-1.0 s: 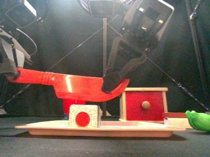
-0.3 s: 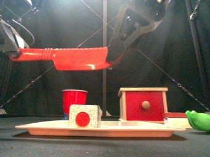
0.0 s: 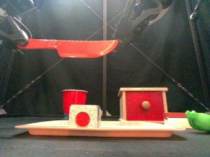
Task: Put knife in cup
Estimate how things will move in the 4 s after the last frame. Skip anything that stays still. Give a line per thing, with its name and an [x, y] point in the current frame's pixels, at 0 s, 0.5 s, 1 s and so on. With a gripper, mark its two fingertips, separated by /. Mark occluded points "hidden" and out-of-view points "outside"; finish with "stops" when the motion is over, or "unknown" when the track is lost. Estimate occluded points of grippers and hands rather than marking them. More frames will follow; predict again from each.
red plastic knife: [74, 48] [71, 63] [65, 67] [60, 64] [65, 63] [64, 71] [65, 79] [68, 87] [70, 95]
left gripper: [25, 44]/[28, 41] [39, 46]/[41, 44] [42, 50]/[44, 49] [41, 45]/[43, 43] [52, 43]/[54, 41] [54, 50]/[56, 48] [56, 53]/[58, 50] [59, 55]/[60, 52] [62, 58]/[61, 53]
right gripper: [115, 37]/[115, 51] [129, 7]/[123, 25] [149, 25]/[143, 39] [160, 21]/[148, 38] [162, 25]/[150, 42] [163, 26]/[151, 42] stops

